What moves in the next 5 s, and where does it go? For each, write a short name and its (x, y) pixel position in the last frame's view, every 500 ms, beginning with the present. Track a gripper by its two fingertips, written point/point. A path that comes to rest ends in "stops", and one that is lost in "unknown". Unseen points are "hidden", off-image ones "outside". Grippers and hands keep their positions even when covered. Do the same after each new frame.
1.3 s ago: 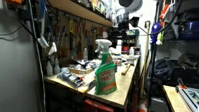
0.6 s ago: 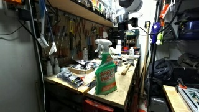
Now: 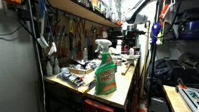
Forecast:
gray tape roll: (131, 61) (131, 61) (131, 61) (131, 61) (131, 61) (131, 59) (133, 49) (128, 48) (124, 49) (116, 51) (113, 54)
gripper: (132, 48)/(127, 49) (135, 49)/(130, 50) (138, 54)/(131, 55) (138, 58)/(131, 59) (136, 61)/(134, 62) (135, 60)/(135, 60) (137, 49)/(136, 49) (132, 48)/(131, 48) (130, 49)/(130, 49) (116, 53)/(116, 53) (114, 54)/(114, 54)

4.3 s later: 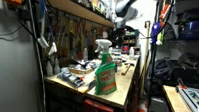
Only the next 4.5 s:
gray tape roll: (117, 50) (114, 53) (111, 57) hidden hidden hidden hidden hidden hidden hidden
gripper: (120, 51)/(120, 51) (115, 54)/(115, 54) (111, 56)/(111, 57) (111, 60)/(111, 60) (109, 63)/(109, 64) (107, 65)/(108, 65) (106, 65)/(106, 66) (106, 68)/(106, 68) (106, 67)/(106, 70) (108, 54)/(105, 57)

